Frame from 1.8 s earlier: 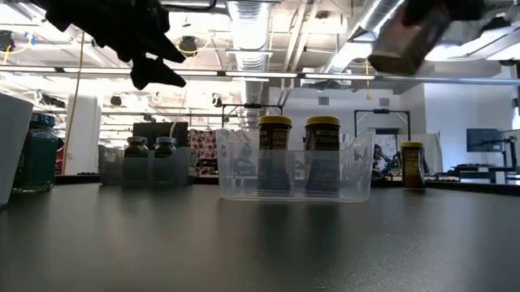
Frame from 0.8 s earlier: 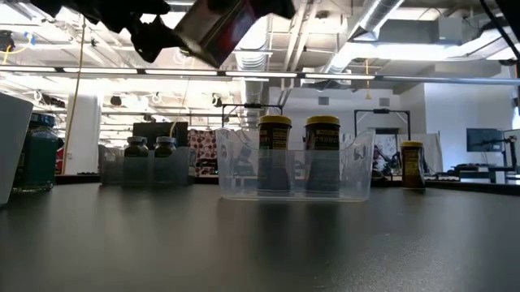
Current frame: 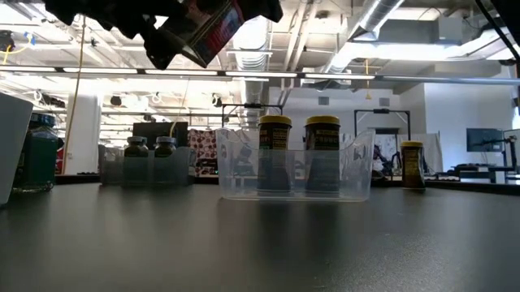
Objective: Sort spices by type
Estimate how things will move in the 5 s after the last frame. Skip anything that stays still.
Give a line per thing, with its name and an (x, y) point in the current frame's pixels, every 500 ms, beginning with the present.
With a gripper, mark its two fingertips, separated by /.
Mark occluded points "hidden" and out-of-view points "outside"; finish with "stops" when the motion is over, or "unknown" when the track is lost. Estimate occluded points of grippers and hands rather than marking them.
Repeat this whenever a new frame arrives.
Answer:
red rectangular spice tin: (205, 27) (205, 23) (206, 15) (208, 7) (217, 1) (234, 2) hidden hidden hidden hidden hidden
robot's left gripper: (202, 47)/(189, 17) (201, 42)/(190, 19) (205, 38)/(195, 16) (218, 16)/outside outside outside outside stops
robot's right gripper: (206, 11)/(223, 35) (206, 8)/(222, 33) (218, 3)/(241, 38) outside (382, 6)/(391, 44) outside/(325, 15) outside outside outside outside outside

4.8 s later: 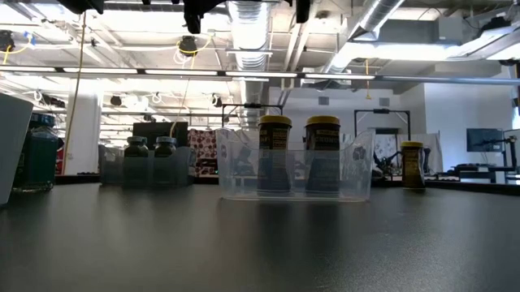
red rectangular spice tin: hidden (245, 2) (245, 4) (284, 12) (298, 22) (293, 17) stops
robot's left gripper: outside outside outside (243, 24)/outside (245, 10)/outside outside (282, 2)/outside (281, 28)/outside (284, 29)/(286, 8) (284, 26)/(286, 5) (286, 25)/(288, 4)
robot's right gripper: outside outside outside outside/(282, 16) (302, 10)/(303, 30) (288, 0)/(289, 22) outside/(289, 22) outside/(289, 21) (289, 2)/(290, 24) (290, 1)/(290, 25) (293, 1)/(294, 26)

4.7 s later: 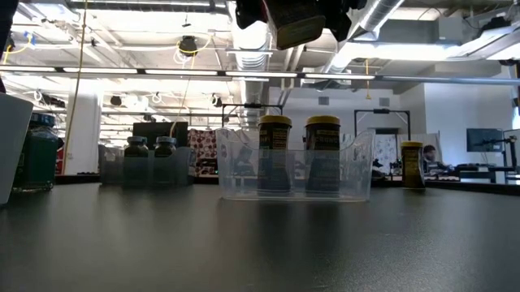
red rectangular spice tin: (295, 16) (295, 17) (282, 15) (248, 10) hidden hidden hidden hidden hidden hidden hidden
robot's left gripper: (285, 25)/(286, 5) (285, 26)/(288, 6) (285, 28)/(287, 8) (240, 11)/outside outside outside outside outside outside outside outside
robot's right gripper: (290, 0)/(290, 26) (298, 2)/(299, 27) (319, 10)/(318, 45) (387, 34)/(390, 67) (355, 2)/(365, 49) (330, 15)/(350, 65) outside/(345, 50) outside/(344, 48) stops

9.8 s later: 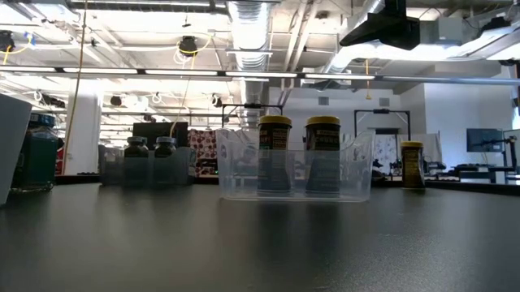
robot's left gripper: outside outside outside outside outside outside outside outside (236, 40)/(245, 39) (282, 81)/(296, 77) (285, 74)/(302, 62)
robot's right gripper: outside/(343, 48) outside/(343, 48) outside/(343, 48) outside/(343, 48) outside/(343, 48) outside/(343, 48) outside/(343, 48) outside/(343, 48) (320, 0)/(339, 54) (392, 49)/(406, 82) (411, 67)/(421, 90)

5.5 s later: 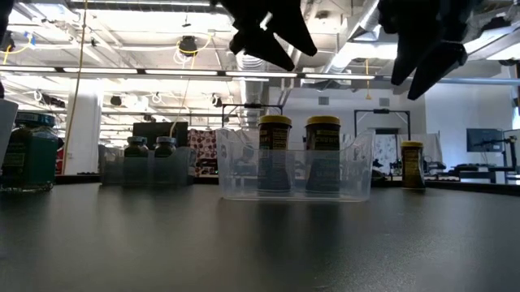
robot's left gripper: (294, 69)/(312, 56) (263, 97)/(279, 87) (258, 108)/(274, 103) (262, 133)/(278, 131) (263, 133)/(279, 130) (261, 133)/(280, 130) (264, 133)/(283, 129) (258, 135)/(278, 133) (259, 136)/(279, 133) (256, 141)/(277, 137) (258, 151)/(279, 148)
robot's right gripper: (393, 86)/(412, 101) (380, 95)/(405, 107) (373, 102)/(401, 112) stops

